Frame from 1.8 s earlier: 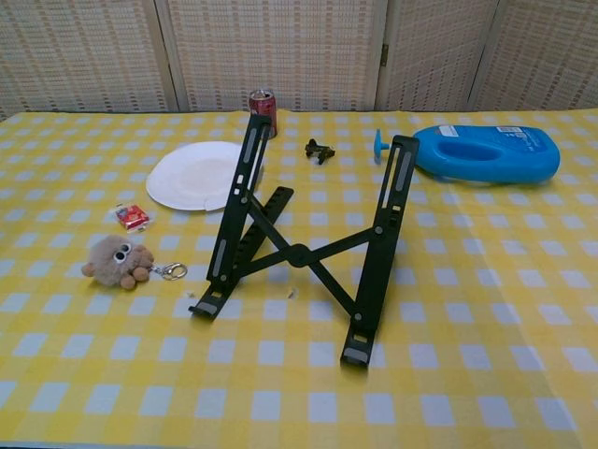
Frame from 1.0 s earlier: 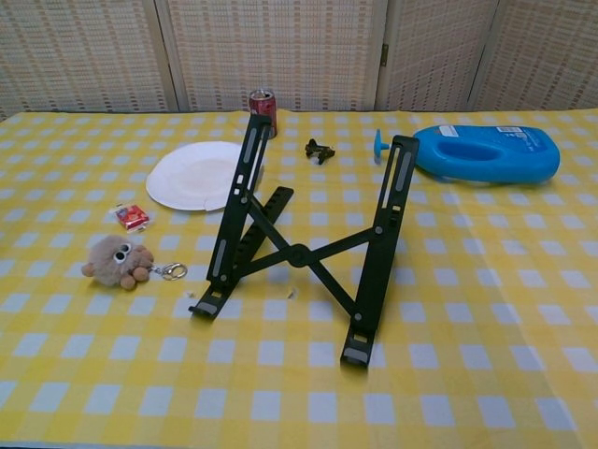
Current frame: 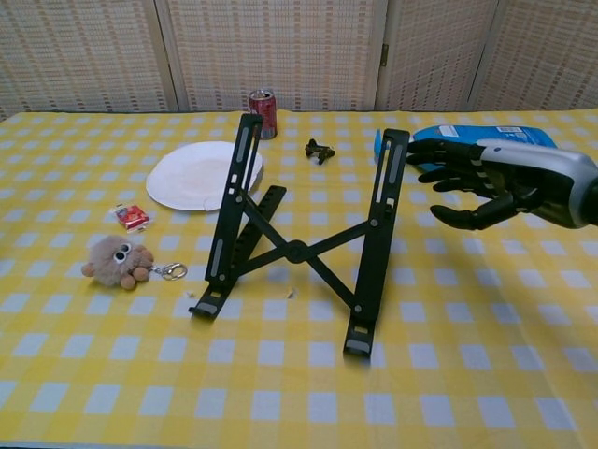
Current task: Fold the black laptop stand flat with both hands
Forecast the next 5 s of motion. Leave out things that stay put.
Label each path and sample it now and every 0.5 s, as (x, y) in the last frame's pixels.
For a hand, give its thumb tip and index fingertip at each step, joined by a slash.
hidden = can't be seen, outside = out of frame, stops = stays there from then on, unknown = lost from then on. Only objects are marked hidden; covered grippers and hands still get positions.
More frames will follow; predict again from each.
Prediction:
black laptop stand: (301, 238) (283, 228) (277, 229) (271, 236) (266, 242) (266, 242) (266, 244) (265, 253) (263, 268) (267, 260) (262, 262)
white paper plate: (205, 175) (205, 175) (205, 175) (205, 175) (205, 175) (205, 175) (205, 174) (202, 174) (184, 177) (177, 179) (177, 179)
left robot hand: outside outside outside outside (16, 276)/(70, 158) (9, 278)/(62, 159) (8, 281)/(62, 161) (8, 282)/(63, 160) (10, 279)/(63, 158) (11, 253)/(57, 131) (18, 261)/(69, 138)
right robot hand: (431, 209)/(405, 148) (395, 180)/(377, 128) (412, 195)/(381, 120) (418, 225)/(366, 138) (415, 245)/(348, 152) (376, 233)/(320, 155) (355, 236)/(314, 191) (351, 239)/(315, 209) (358, 245)/(320, 218) (374, 230)/(331, 194) (392, 173)/(337, 125)

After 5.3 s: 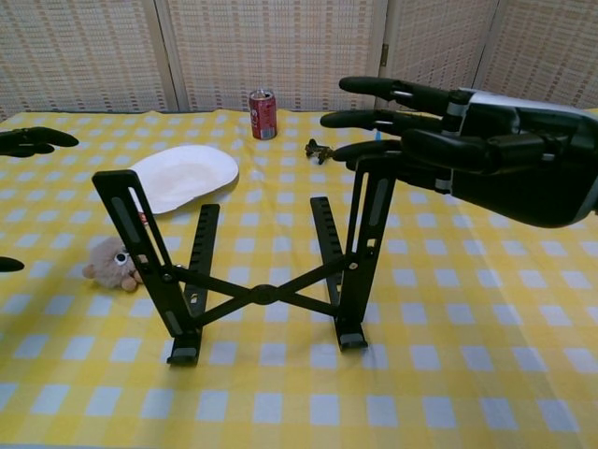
black laptop stand: (259, 263) (259, 263) (259, 262) (258, 259) (254, 255) (256, 252) stops
left robot hand: (22, 266)/(77, 142) (107, 296)/(158, 176) (154, 315)/(203, 198) (179, 293)/(215, 195) (173, 280)/(199, 215) (177, 286)/(188, 243) (178, 284)/(185, 250) (180, 287)/(184, 257) (180, 285)/(194, 257) (172, 281)/(201, 238) (167, 278)/(201, 219)
right robot hand: (403, 138)/(340, 84) (406, 146)/(345, 92) (405, 167)/(344, 112) (409, 185)/(339, 127) (413, 200)/(338, 137) (417, 197)/(347, 138) (421, 201)/(354, 143) (426, 206)/(358, 148) (435, 212)/(368, 153) (439, 240)/(380, 191) (425, 274)/(387, 248)

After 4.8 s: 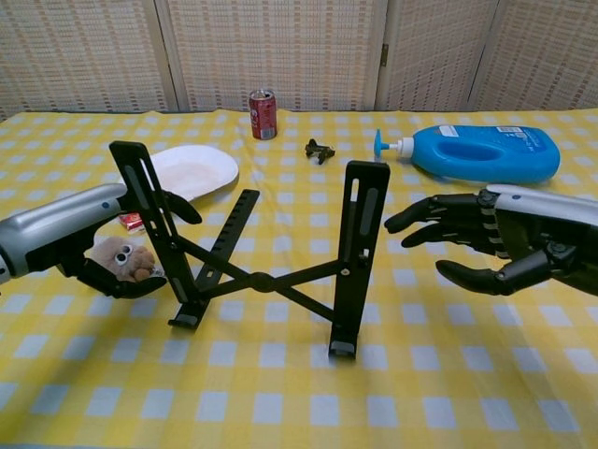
black laptop stand: (258, 250) (258, 250) (258, 250) (258, 250) (258, 250) (258, 250) (257, 252) (257, 251) (262, 247) (279, 242) (283, 264)
left robot hand: (165, 280)/(200, 222) (168, 275)/(202, 216) (170, 272)/(206, 210) (172, 275)/(206, 212) (171, 274)/(206, 211) (170, 273)/(206, 210) (170, 273)/(204, 211) (163, 270)/(200, 195) (141, 252)/(180, 166) (135, 235)/(175, 147) (150, 215)/(197, 134)
right robot hand: (437, 265)/(386, 226) (407, 288)/(388, 282) (386, 298)/(374, 297) (393, 315)/(377, 287) (378, 316)/(366, 285) (366, 317)/(357, 283) (354, 318)/(346, 278) (348, 304)/(323, 245) (325, 249)/(317, 165) (360, 175)/(366, 106) (401, 145)/(384, 54)

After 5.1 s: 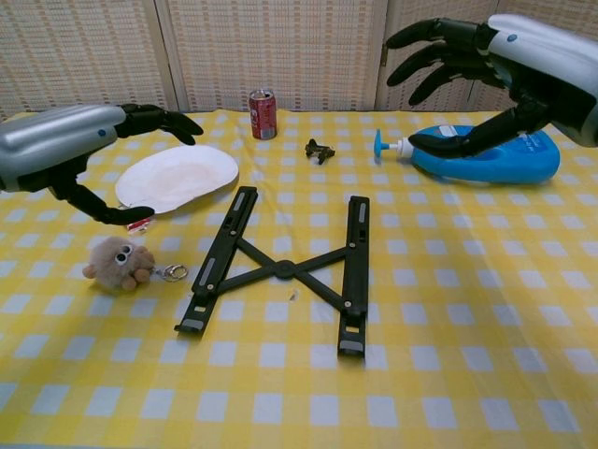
black laptop stand: (284, 268) (284, 268) (284, 268) (301, 275) (329, 285) (329, 285) (329, 285) (329, 285) (321, 287) (316, 290) (309, 296)
left robot hand: (153, 211)/(202, 132) (181, 223)/(240, 140) (203, 238)/(258, 162) (226, 253)/(280, 174) (235, 250)/(290, 169) (231, 254)/(282, 175) (234, 258)/(285, 179) (236, 261)/(287, 180) (237, 262)/(290, 184) (246, 269)/(300, 189) (257, 277)/(312, 194)
right robot hand: (409, 139)/(388, 44) (407, 200)/(389, 169) (393, 240)/(376, 211) (394, 266)/(377, 242) (409, 260)/(392, 236) (415, 278)/(393, 254) (428, 288)/(407, 263) (427, 297)/(396, 255) (414, 304)/(385, 260) (395, 309)/(368, 268) (367, 317)/(340, 281)

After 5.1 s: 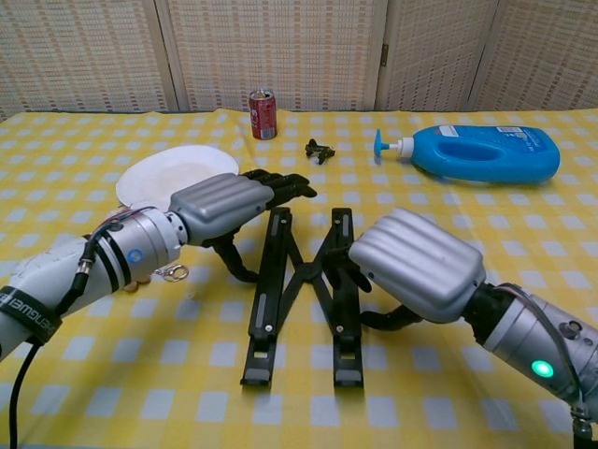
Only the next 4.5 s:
black laptop stand: (307, 297) (297, 304) (295, 305) (295, 305) (292, 303) (293, 300) (297, 299) (299, 306) stops
left robot hand: (259, 279)/(315, 195) (242, 264)/(297, 175) (215, 245)/(265, 152) (195, 234)/(240, 140) (188, 233)/(231, 138) (184, 232)/(227, 137) (182, 225)/(225, 130) (148, 200)/(182, 100) (104, 175)/(126, 69) outside
right robot hand: (361, 318)/(334, 283) (343, 329)/(282, 266) (343, 335)/(249, 271) (345, 340)/(236, 303) (336, 338)/(231, 309) (323, 331)/(242, 307) (322, 321)/(246, 286) (390, 268)/(296, 189) (479, 195)/(407, 81) outside

